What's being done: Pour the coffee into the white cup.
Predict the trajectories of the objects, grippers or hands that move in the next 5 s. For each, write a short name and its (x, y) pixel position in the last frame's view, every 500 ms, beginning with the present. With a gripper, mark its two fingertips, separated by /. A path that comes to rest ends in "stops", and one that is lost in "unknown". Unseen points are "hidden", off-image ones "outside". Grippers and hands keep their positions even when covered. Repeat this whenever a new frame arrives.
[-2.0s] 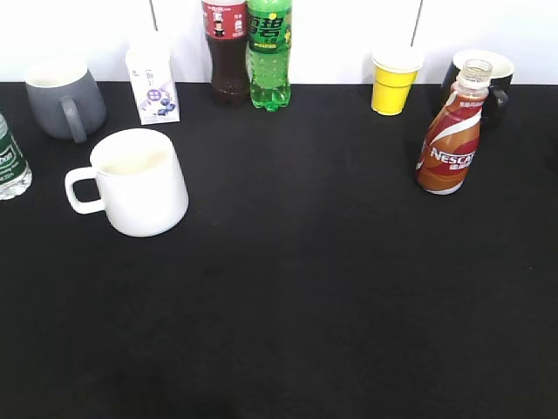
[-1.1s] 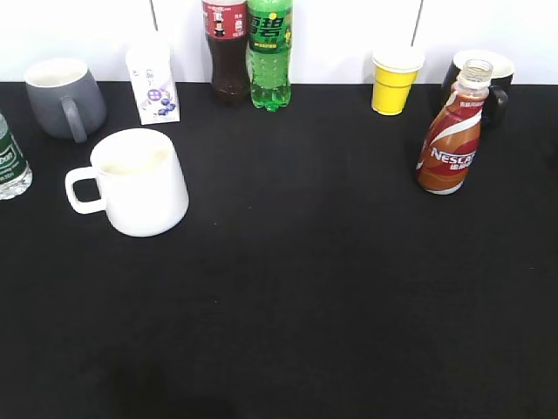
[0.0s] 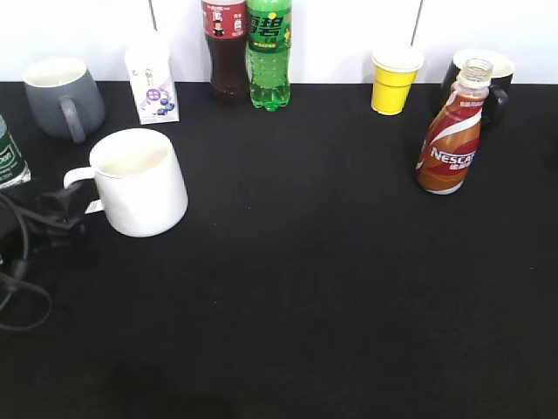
white mug: (136, 182) (158, 165) (181, 149) (203, 132) (204, 136) (204, 137) (204, 137) (239, 139) (335, 145) (393, 149) (393, 151)
Nescafe coffee bottle: (452, 134) (452, 134) (452, 134) (452, 134) (452, 134) (452, 134) (452, 134) (461, 112) (484, 49) (495, 25) (494, 30)
robot's left gripper: (43, 188)/(84, 188) (70, 169)/(105, 169) (131, 137)/(137, 139) (184, 86)/(188, 88) (183, 92)/(187, 94) (183, 92)/(187, 94) (183, 92)/(187, 94) (183, 92)/(187, 94) (313, 99)/(318, 102) (366, 92)/(371, 95) (366, 94)/(371, 97)
robot's right gripper: outside outside outside outside (545, 145)/outside (469, 214)/(516, 207) (426, 141)/(471, 128) (423, 144)/(457, 134) (436, 67)/(477, 28) (463, 51)/outside (467, 51)/outside

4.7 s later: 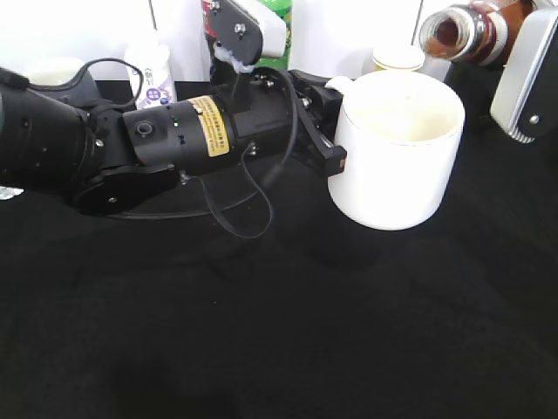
white mug: (393, 149) (393, 151) (394, 159) (396, 173) (382, 167) (293, 141) (175, 167) (162, 160) stops
Nescafe coffee bottle: (495, 31) (493, 29) (491, 28) (490, 29) (491, 26) (494, 17) (495, 16) (493, 15) (476, 65) (457, 124) (455, 128)
robot's left gripper: (366, 92)/(371, 96) (366, 94)/(371, 98) (371, 102)/(376, 106) (375, 110)/(380, 114) (369, 104)/(374, 108) (263, 98)/(268, 100) (130, 147)/(136, 147) (109, 147)/(133, 149) (73, 150)/(103, 157) (56, 112)/(89, 121) (51, 188)/(82, 191)
robot's right gripper: (466, 51)/outside (468, 51)/outside (469, 50)/outside (470, 50)/outside (467, 50)/outside (449, 29)/outside (450, 27)/outside (450, 24)/outside (434, 78)/(475, 67) (426, 137)/(465, 133) (464, 179)/(518, 173)

